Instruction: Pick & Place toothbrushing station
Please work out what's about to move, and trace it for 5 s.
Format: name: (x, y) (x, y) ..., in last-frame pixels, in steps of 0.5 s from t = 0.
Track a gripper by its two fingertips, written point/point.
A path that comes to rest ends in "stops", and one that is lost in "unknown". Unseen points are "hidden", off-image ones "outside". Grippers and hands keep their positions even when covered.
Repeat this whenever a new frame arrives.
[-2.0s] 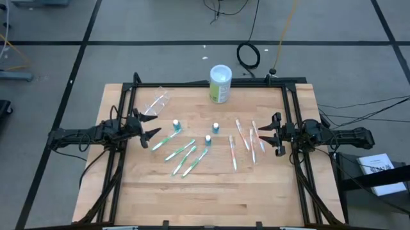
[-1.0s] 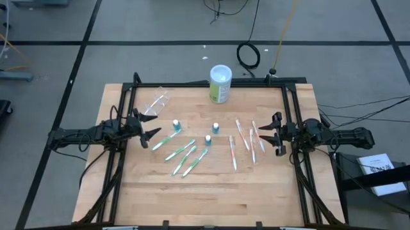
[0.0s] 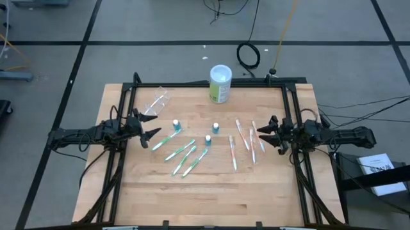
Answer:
orange and white toothbrush: (258, 136) (258, 136) (258, 136) (254, 138) (244, 135) (233, 130) (229, 133) (226, 135) stops
robot's left gripper: (158, 117)/(161, 128) (158, 117)/(161, 128) (158, 117)/(161, 128) (158, 117)/(161, 128) (158, 117)/(161, 128) (158, 116)/(161, 128) (157, 114)/(158, 123) (165, 118)/(166, 126) (197, 125)/(198, 140) (215, 123)/(217, 139) (214, 121)/(216, 136)
robot's right gripper: (257, 138)/(255, 133) (260, 143)/(264, 137) (259, 148)/(264, 142) (261, 142)/(262, 141) (257, 134)/(257, 134) (236, 132)/(236, 132) (230, 136)/(230, 136) (228, 136)/(228, 136) (224, 135)/(224, 135) (224, 136)/(224, 136) (224, 139)/(224, 139)

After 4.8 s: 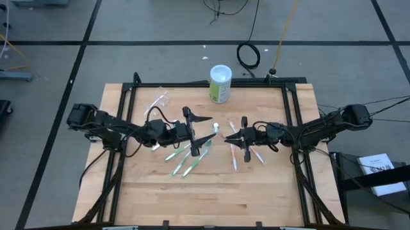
orange and white toothbrush: (224, 136) (224, 137) (224, 138) (223, 138) (223, 137) (222, 137) (214, 133) (205, 128) (192, 123) (162, 110) (149, 96)
robot's left gripper: (212, 117)/(216, 133) (215, 122)/(216, 137) (221, 123)/(222, 138) (221, 126)/(222, 142) (221, 129)/(221, 139) (221, 129)/(221, 136) (221, 131)/(221, 134) (219, 126)/(219, 128) (192, 115)/(192, 116) (158, 102)/(159, 103) (147, 81)/(148, 82)
robot's right gripper: (224, 139)/(224, 139) (224, 139)/(224, 139) (224, 139)/(224, 139) (224, 139)/(224, 139) (224, 139)/(224, 139) (224, 139)/(224, 139) (224, 139)/(224, 139) (225, 144)/(225, 134) (235, 136)/(237, 124) (237, 136)/(238, 124) (237, 130)/(240, 118)

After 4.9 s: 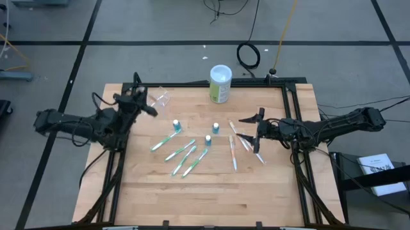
orange and white toothbrush: (149, 97) (150, 94) (151, 92) (154, 93) (153, 93) (145, 92) (136, 97) (133, 103) stops
robot's left gripper: (146, 86)/(147, 86) (148, 70)/(149, 70) (151, 65)/(152, 66) (154, 71)/(155, 71) (155, 73)/(156, 73) (151, 66)/(152, 66) (133, 86)/(133, 86) (132, 95)/(132, 95) (131, 97)/(133, 97) (128, 96)/(138, 95) (127, 90)/(140, 91)
robot's right gripper: (237, 132)/(239, 120) (237, 125)/(240, 114) stops

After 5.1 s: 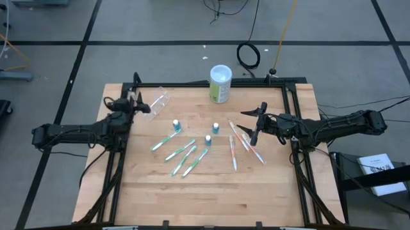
orange and white toothbrush: (254, 149) (254, 149) (254, 149) (254, 149) (256, 156) (259, 162) (259, 164) (260, 162) (250, 143) (230, 132) (220, 131)
robot's left gripper: (128, 92)/(141, 92) (131, 95)/(143, 95) (146, 94)/(157, 101) (161, 103)/(170, 112) (160, 101)/(170, 110) (160, 101)/(170, 109) (161, 101)/(170, 110) (161, 102)/(170, 109) (168, 106)/(176, 115) (185, 111)/(190, 124) (207, 117)/(210, 130)
robot's right gripper: (237, 124)/(241, 113) (237, 124)/(241, 113) (238, 132)/(242, 123) (247, 143)/(251, 135) (256, 158)/(260, 151) (260, 169)/(264, 162) (263, 173)/(268, 166) (266, 166)/(267, 164) (257, 144)/(257, 144) (229, 129)/(229, 129) (221, 131)/(221, 130)

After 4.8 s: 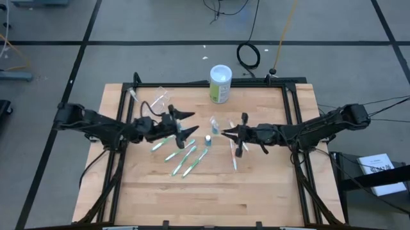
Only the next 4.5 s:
orange and white toothbrush: (220, 131) (220, 131) (220, 130) (217, 130) (176, 112) hidden hidden (129, 103) stops
robot's left gripper: (196, 113)/(199, 126) (216, 115)/(219, 129) (216, 115)/(219, 124) (215, 119)/(216, 119) (177, 98)/(177, 98) (140, 89)/(140, 89) (127, 90)/(127, 90) (126, 95)/(126, 95) (128, 100)/(128, 100) (125, 100)/(132, 99)
robot's right gripper: (222, 132)/(222, 131) (221, 131)/(221, 130) (221, 131)/(221, 130) (222, 133)/(223, 128) (235, 123)/(239, 113) (242, 117)/(247, 107) stops

